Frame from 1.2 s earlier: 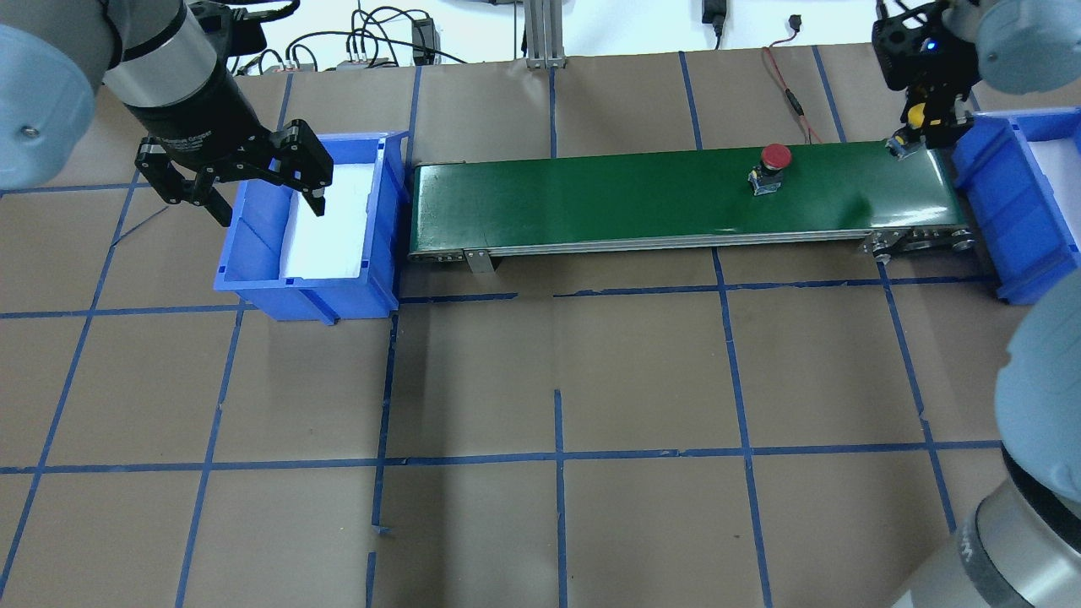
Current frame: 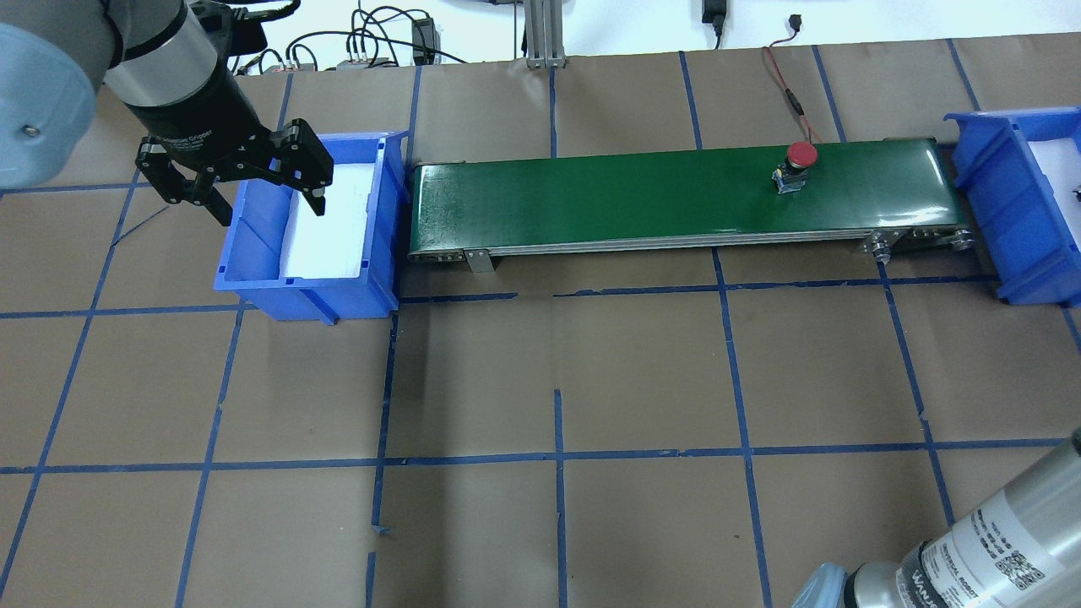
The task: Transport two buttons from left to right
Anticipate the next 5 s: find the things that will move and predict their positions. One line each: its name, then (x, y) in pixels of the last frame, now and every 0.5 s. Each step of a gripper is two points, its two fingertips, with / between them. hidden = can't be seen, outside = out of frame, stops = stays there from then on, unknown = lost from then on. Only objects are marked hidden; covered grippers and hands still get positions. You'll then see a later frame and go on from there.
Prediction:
red push button: (796, 167) (802, 166) (811, 165) (824, 165) (833, 165) (841, 165) (850, 164) (856, 164) (885, 148) (941, 142) (1007, 164)
robot's right gripper: outside outside outside (1043, 141)/(1023, 84) (898, 157)/(877, 105) (864, 176)/(842, 126) (859, 185)/(839, 137) (871, 184)/(855, 145) (870, 173)/(863, 155) (1008, 129)/(1001, 108) outside

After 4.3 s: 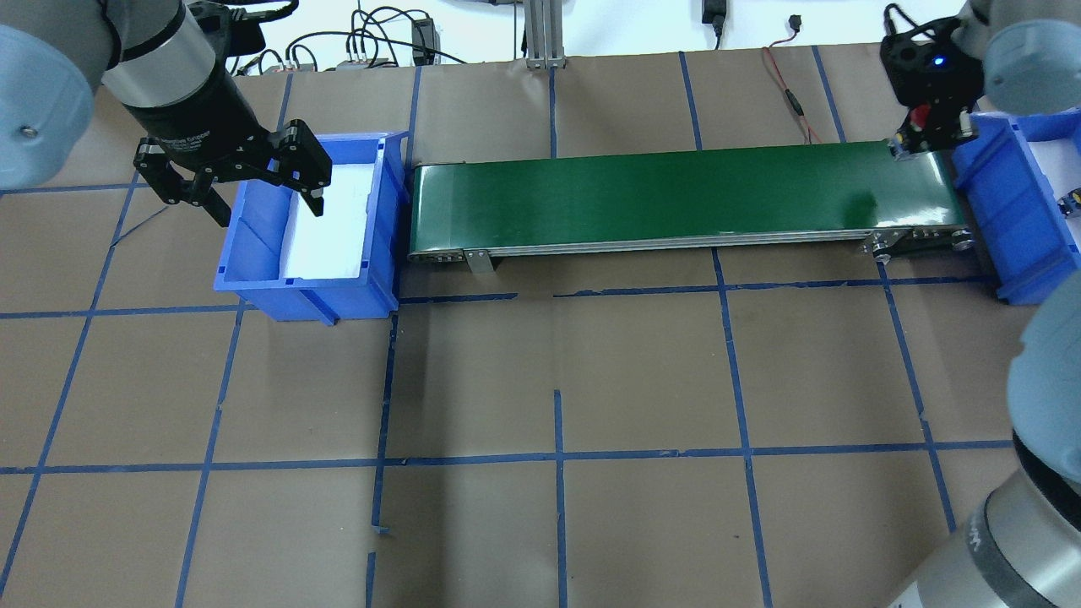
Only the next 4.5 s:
red push button: (912, 132) (978, 154) (1044, 177) (1074, 193) (1071, 201) stops
robot's right gripper: (920, 148)/(912, 129) outside (1079, 196)/(1072, 176) (1064, 212)/(1056, 192) outside outside outside (879, 165)/(953, 120) (736, 149)/(827, 127) (740, 124)/(834, 107)

